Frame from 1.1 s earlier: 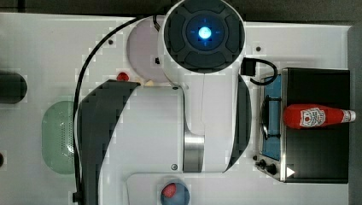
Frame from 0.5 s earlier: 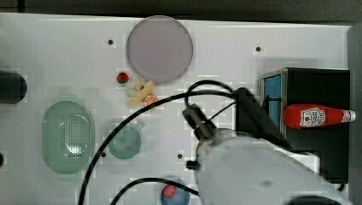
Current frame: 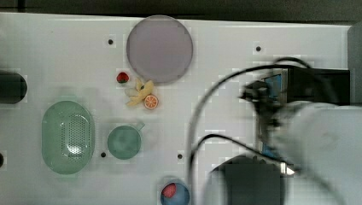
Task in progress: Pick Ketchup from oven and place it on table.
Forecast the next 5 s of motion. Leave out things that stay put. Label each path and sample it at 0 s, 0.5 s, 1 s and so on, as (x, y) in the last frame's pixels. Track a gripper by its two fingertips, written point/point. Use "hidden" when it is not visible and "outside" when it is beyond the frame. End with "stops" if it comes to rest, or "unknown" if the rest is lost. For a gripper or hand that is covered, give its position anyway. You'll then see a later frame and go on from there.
red ketchup bottle: hidden (317, 116) hidden hidden (324, 110) (327, 108) (310, 92) (233, 64) (181, 70) (191, 101) (205, 111)
gripper: (269, 137)/(252, 98) (324, 137)/(321, 102) (334, 132)/(334, 101) (313, 127)/(314, 98) (310, 123)/(312, 102) (318, 119)/(319, 99) (326, 111)/(322, 86) (210, 78)/(192, 52) (156, 102)/(139, 86) (182, 123)/(169, 108) (197, 128)/(187, 114)

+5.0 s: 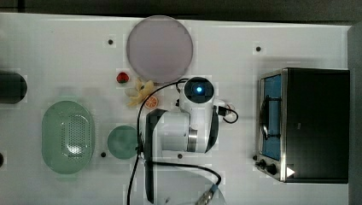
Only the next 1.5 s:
red ketchup bottle: (206, 110) (200, 114) hidden hidden
gripper: (197, 127)/(187, 113) (194, 132)/(181, 116) (190, 117)/(174, 98) (198, 102)/(177, 74)

